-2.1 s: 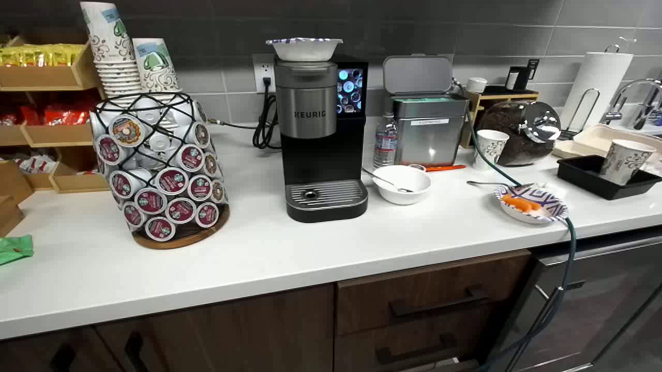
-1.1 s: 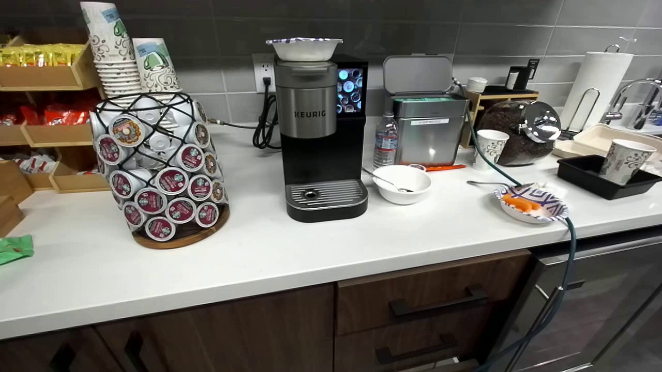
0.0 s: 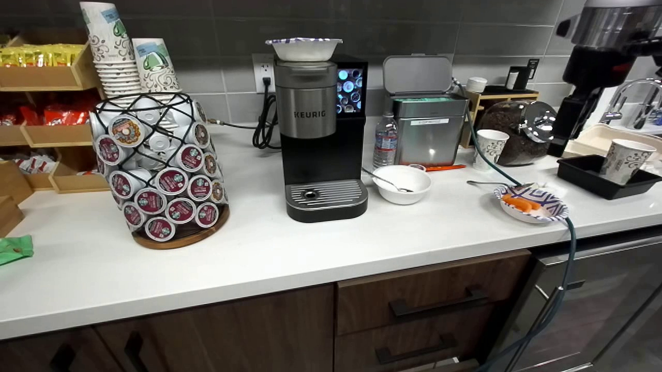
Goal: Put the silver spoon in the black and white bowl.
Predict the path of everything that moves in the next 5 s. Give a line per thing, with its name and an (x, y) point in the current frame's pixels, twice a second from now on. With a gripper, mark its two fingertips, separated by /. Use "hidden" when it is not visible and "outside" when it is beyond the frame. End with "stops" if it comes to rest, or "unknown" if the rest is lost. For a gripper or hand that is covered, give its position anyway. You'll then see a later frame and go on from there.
silver spoon: (494, 184) (494, 184) (494, 184) (494, 184) (494, 184) (494, 184) (494, 184) (501, 182) (508, 182) stops
gripper: (569, 137)/(554, 154) (552, 149)/(539, 161) (540, 146)/(523, 157) (505, 152)/(486, 164) (495, 162)/(476, 174) (492, 174)/(477, 185) (485, 182)/(477, 188) (486, 183)/(483, 185) (488, 167)/(485, 169) (498, 151)/(494, 151) (526, 166)/(521, 167)

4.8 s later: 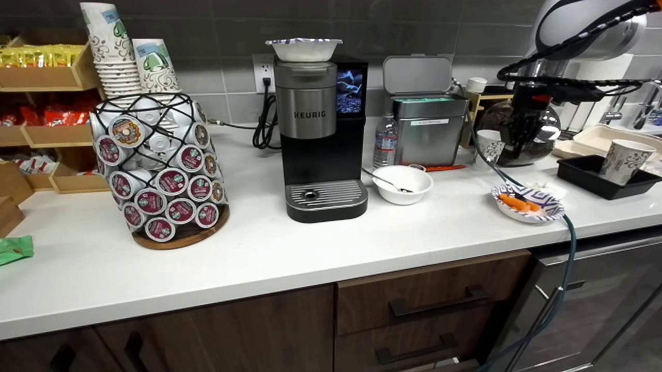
silver spoon: (508, 184) (508, 184) (508, 184) (508, 184) (508, 184) (508, 184) (508, 184) (508, 184) (506, 183) (506, 176) (515, 160)
gripper: (514, 158)/(509, 159) (537, 175)/(532, 176) (526, 176)/(510, 175) (522, 179)/(497, 177) (509, 186)/(485, 182) (510, 183)/(484, 179) (510, 190)/(485, 186) (502, 193)/(483, 188) (495, 190)/(489, 188) (494, 182)/(493, 182) (498, 166)/(497, 165)

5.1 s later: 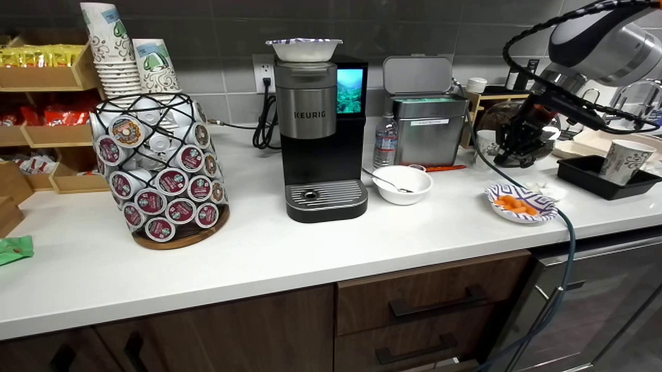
silver spoon: (516, 158) (532, 152) (547, 162) (562, 161) (555, 148) (552, 148) (550, 157) (547, 165) (542, 177) (531, 194) (529, 196)
gripper: (499, 164)/(498, 164) (516, 155)/(515, 154) (536, 156)/(535, 155) (568, 159)/(566, 159) (538, 144)/(537, 143) (534, 136)/(533, 135) (548, 146)/(548, 145) (557, 147)/(556, 146) (546, 164)/(545, 162) (531, 183)/(530, 182) (529, 185)/(528, 184)

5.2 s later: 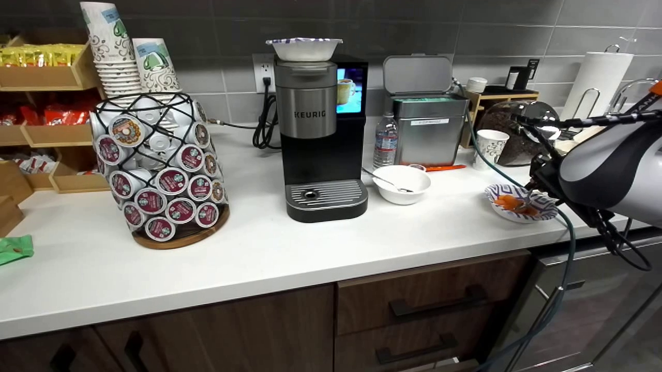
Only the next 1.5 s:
gripper: (527, 188)/(526, 187) (525, 194)/(523, 192) (533, 196)/(516, 180) (536, 195)/(514, 174)

